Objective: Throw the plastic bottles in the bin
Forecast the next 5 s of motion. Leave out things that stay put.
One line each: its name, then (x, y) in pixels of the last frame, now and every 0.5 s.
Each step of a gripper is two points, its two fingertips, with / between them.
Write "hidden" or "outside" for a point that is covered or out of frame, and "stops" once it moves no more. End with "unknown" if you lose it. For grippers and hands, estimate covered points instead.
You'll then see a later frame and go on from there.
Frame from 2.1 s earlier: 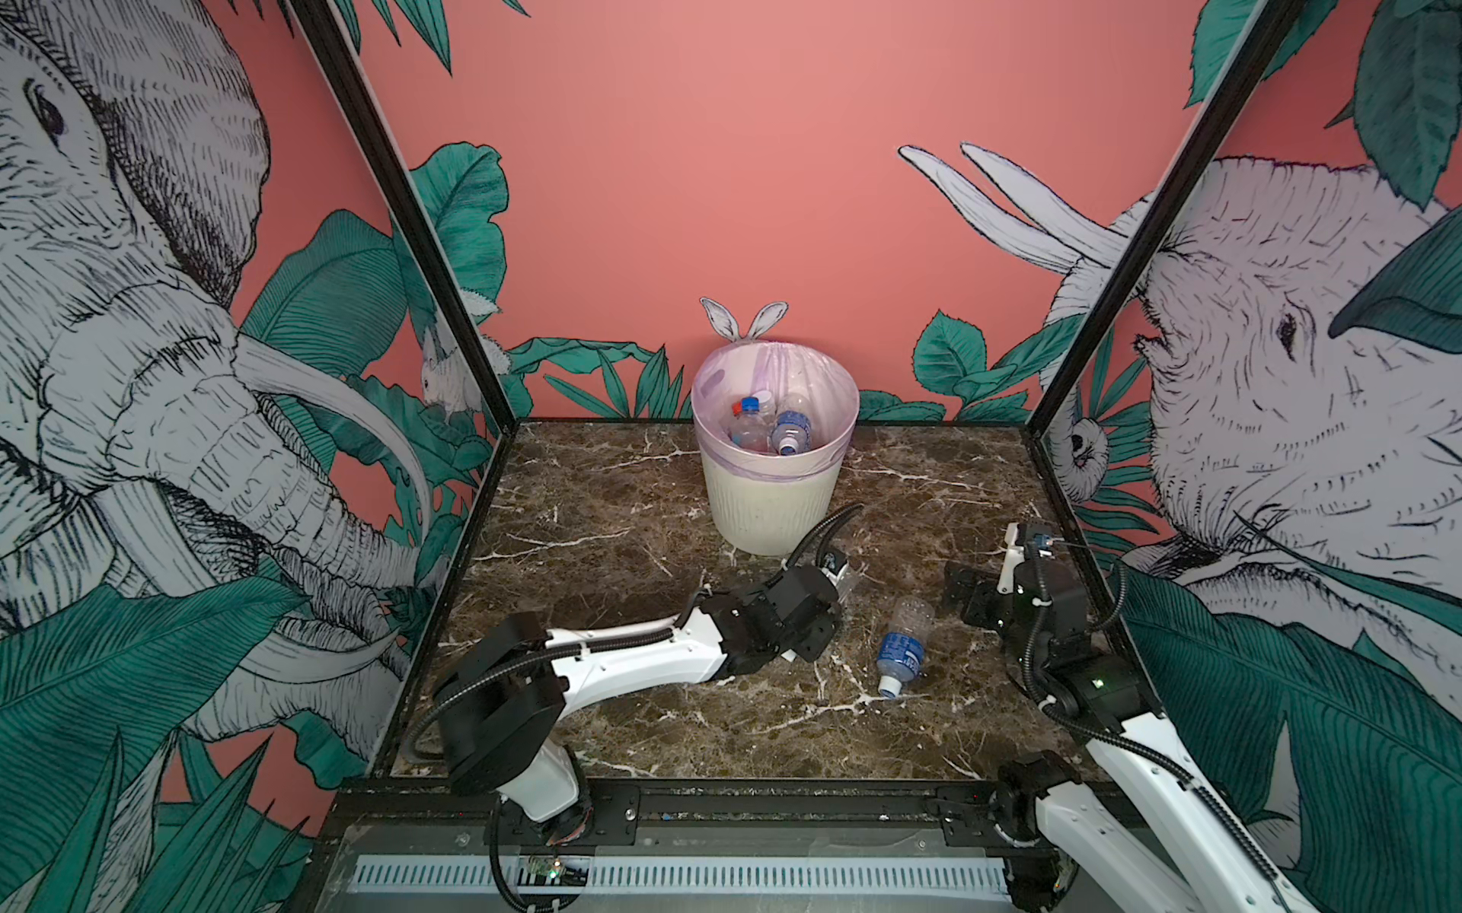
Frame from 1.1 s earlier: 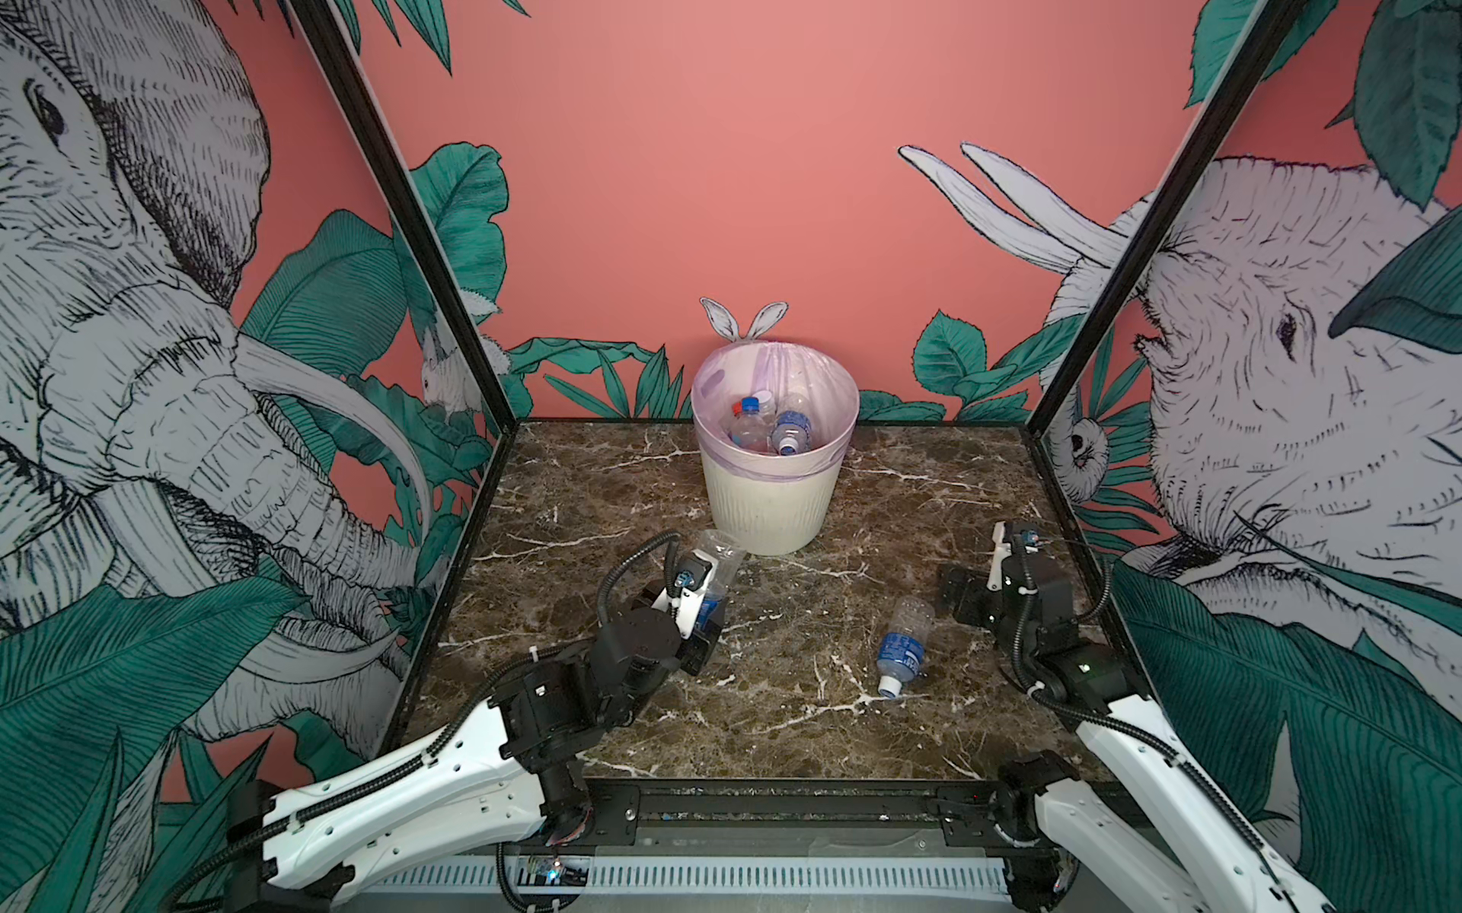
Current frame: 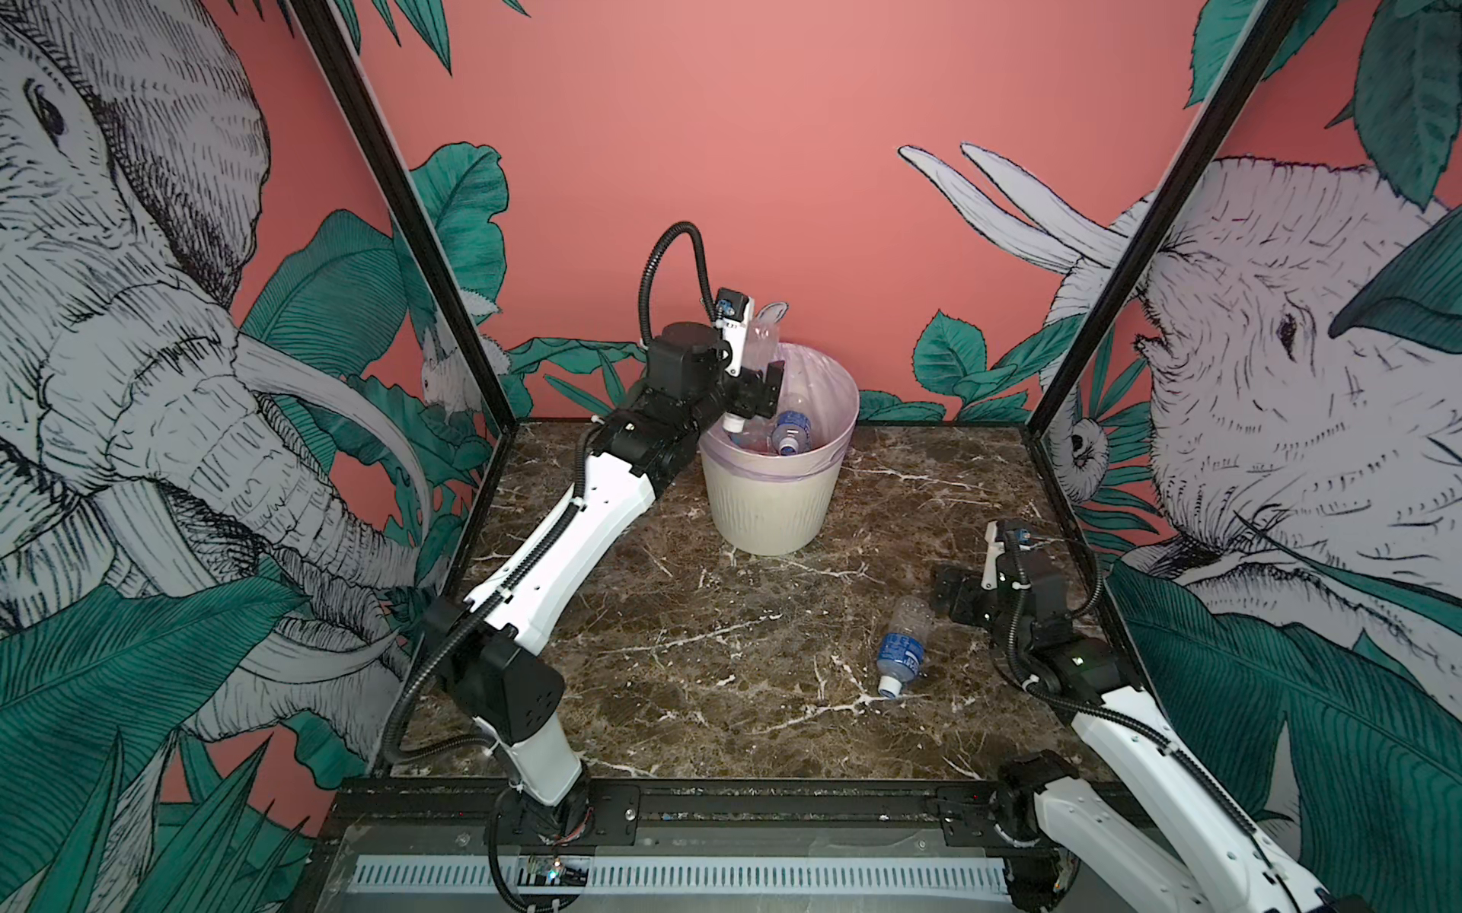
clear plastic bottle with blue label: (905, 644) (905, 644) (905, 644) (905, 644) (904, 645) (900, 646) (896, 647) (893, 647) (889, 637) (881, 622) (880, 609)
robot's left gripper: (720, 338)/(781, 359) (697, 350)/(762, 376) (682, 402)/(745, 427) (668, 475)/(726, 496) (666, 521)/(721, 539) (665, 548)/(718, 565) (661, 566)/(714, 582) (660, 573)/(712, 588) (662, 585)/(714, 600) (666, 592)/(717, 609) (677, 599)/(726, 620)
robot's right gripper: (934, 570)/(993, 580) (921, 582)/(977, 593) (914, 591)/(969, 603) (890, 609)/(944, 617) (883, 621)/(937, 629) (876, 633)/(926, 639) (867, 641)/(914, 645) (868, 640)/(905, 643) (865, 629)/(900, 629) (855, 611)/(890, 607) (855, 603)/(891, 594)

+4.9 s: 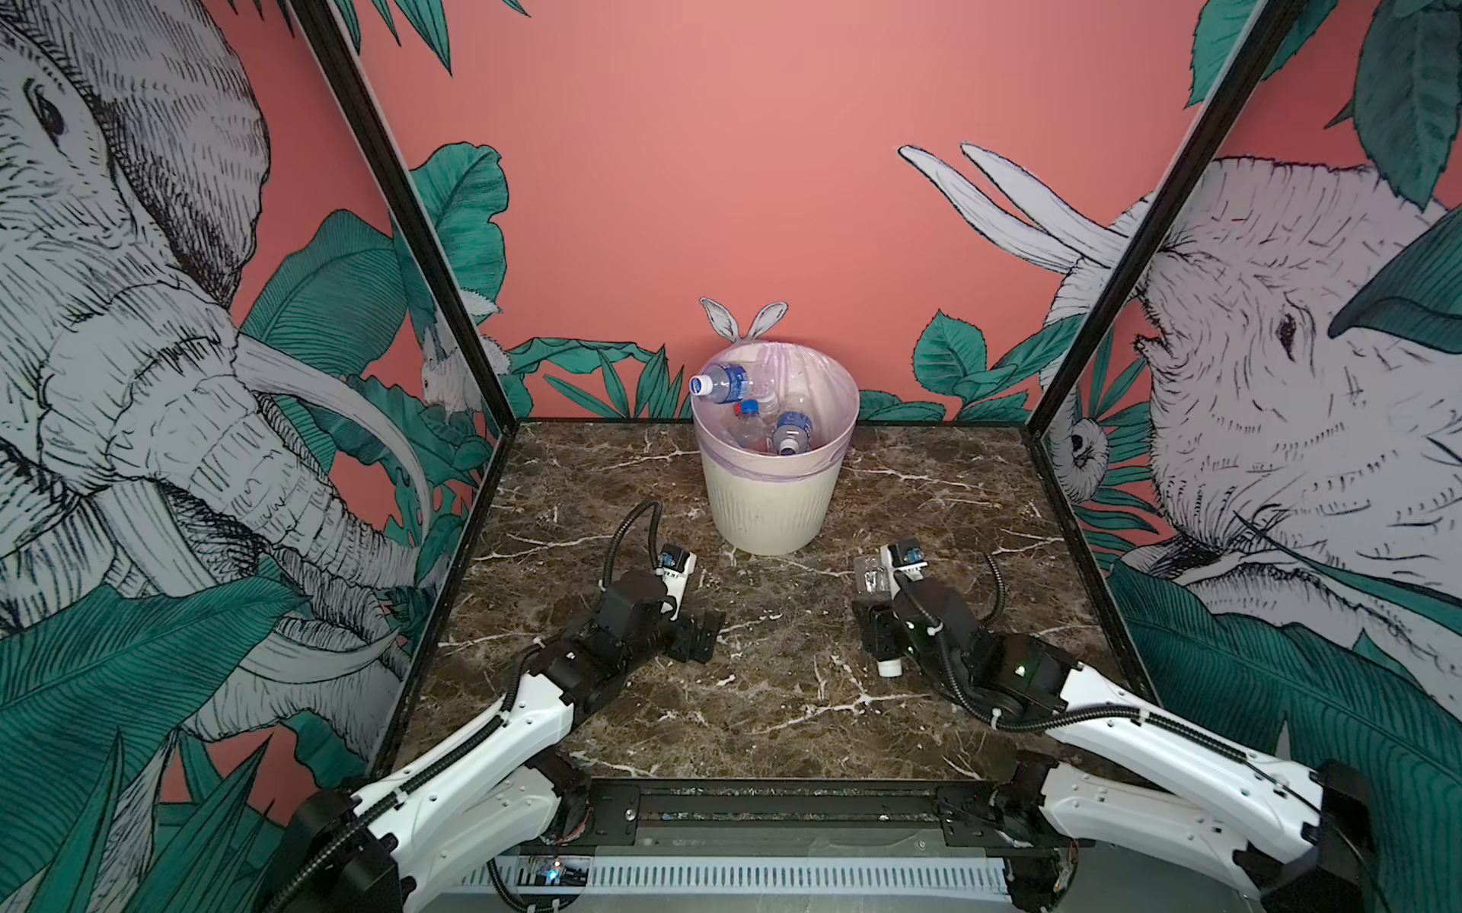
clear plastic bottle with blue label: (880, 614) (863, 539) (815, 448) (789, 418) stops
robot's left gripper: (674, 597)/(724, 617) (679, 601)/(728, 623) (673, 598)/(724, 619) (670, 601)/(721, 624) (670, 588)/(722, 610) (659, 566)/(713, 585) (617, 520)/(676, 526) (551, 513)/(610, 502) (540, 544)/(601, 539) (560, 540)/(617, 543) (572, 539)/(625, 544)
robot's right gripper: (854, 604)/(890, 596) (850, 564)/(887, 553) (772, 306)/(839, 300) (791, 372)/(858, 360) (832, 412)/(898, 401) (874, 450)/(940, 443) (914, 494)/(981, 495) (943, 513)/(1011, 518) (934, 534)/(999, 534) (926, 537)/(990, 530) (927, 554)/(989, 547)

